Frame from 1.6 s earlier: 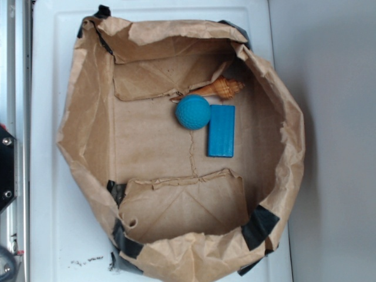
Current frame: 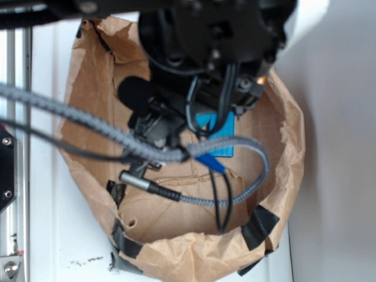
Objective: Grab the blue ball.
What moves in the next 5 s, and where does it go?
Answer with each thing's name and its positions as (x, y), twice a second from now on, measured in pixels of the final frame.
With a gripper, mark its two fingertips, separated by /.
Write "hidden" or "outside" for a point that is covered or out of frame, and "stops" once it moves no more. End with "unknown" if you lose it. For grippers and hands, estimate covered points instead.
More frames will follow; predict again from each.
blue dimpled ball: (193, 112) hidden (193, 112) (190, 113) (188, 115) hidden hidden (125, 122) (125, 127) (129, 129) (129, 129)
blue rectangular block: (221, 131) (221, 131) (221, 131) (222, 131) (223, 132) (227, 133) stops
black robot gripper: (172, 72)/(228, 89) (179, 86)/(229, 100) (188, 99)/(232, 116) (195, 101)/(236, 117) (203, 102)/(240, 118) (181, 114)/(221, 128) (159, 116)/(202, 132) (167, 99)/(209, 119) (182, 101)/(222, 116) (168, 101)/(210, 116) (161, 102)/(205, 117)

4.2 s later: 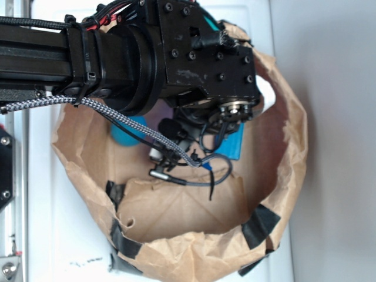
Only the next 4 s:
black robot gripper: (179, 101)/(218, 119) (164, 101)/(207, 116) (160, 103)/(203, 118) (129, 110)/(175, 120) (113, 117)/(160, 124) (119, 124)/(161, 130) (119, 126)/(150, 132) (118, 125)/(149, 133) (118, 121)/(150, 128)

